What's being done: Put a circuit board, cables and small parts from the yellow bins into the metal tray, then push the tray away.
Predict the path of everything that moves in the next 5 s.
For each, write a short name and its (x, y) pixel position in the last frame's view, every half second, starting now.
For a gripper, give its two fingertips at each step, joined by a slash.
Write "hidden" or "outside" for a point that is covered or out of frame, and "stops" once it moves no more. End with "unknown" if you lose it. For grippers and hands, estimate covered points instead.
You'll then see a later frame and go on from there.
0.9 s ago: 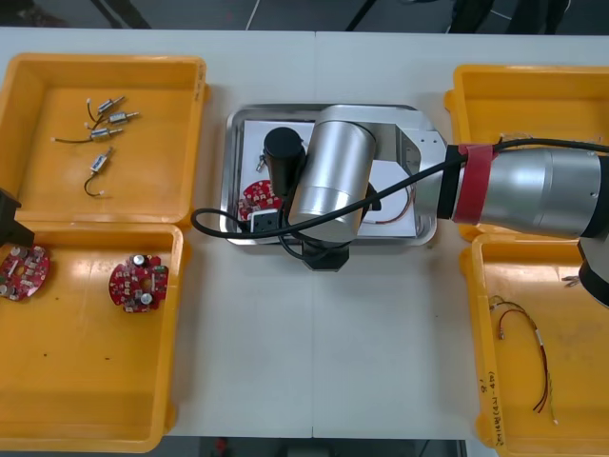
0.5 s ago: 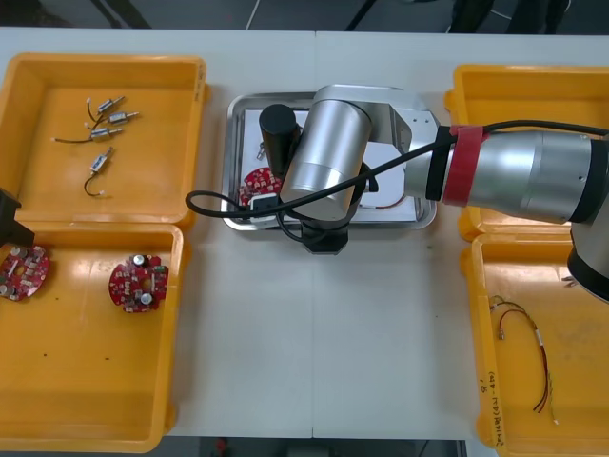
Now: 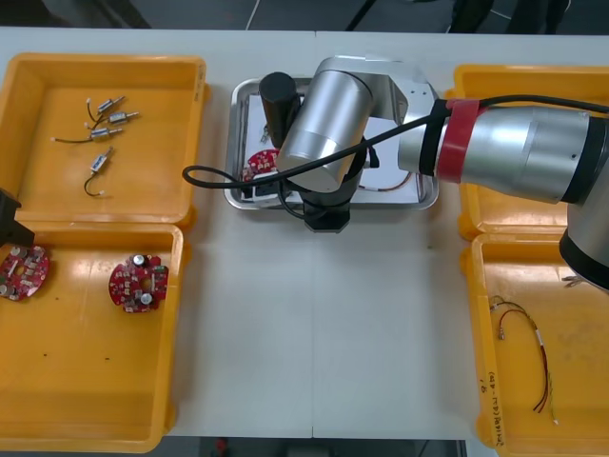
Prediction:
metal tray with parts: (331, 143) (332, 128) (331, 115) (325, 104) (324, 97) (326, 95) stops
right gripper: (325, 210)/(325, 201) (326, 192)/(326, 183) (324, 177)/(324, 168) (324, 167)/(324, 158) (327, 160)/(327, 150) (329, 158)/(329, 149) (329, 159)/(329, 149) (330, 160)/(330, 149) (320, 171)/(321, 160) (348, 181)/(349, 169) (385, 191)/(386, 179)

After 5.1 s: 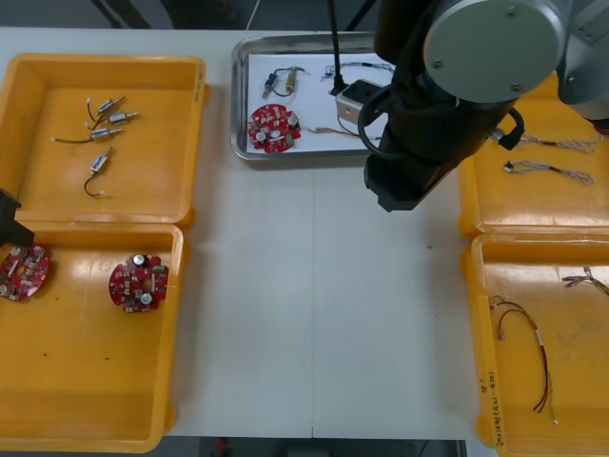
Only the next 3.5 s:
right gripper: (392, 193)/(394, 181) (469, 188)/(469, 175) (551, 185)/(547, 171) outside outside outside outside outside

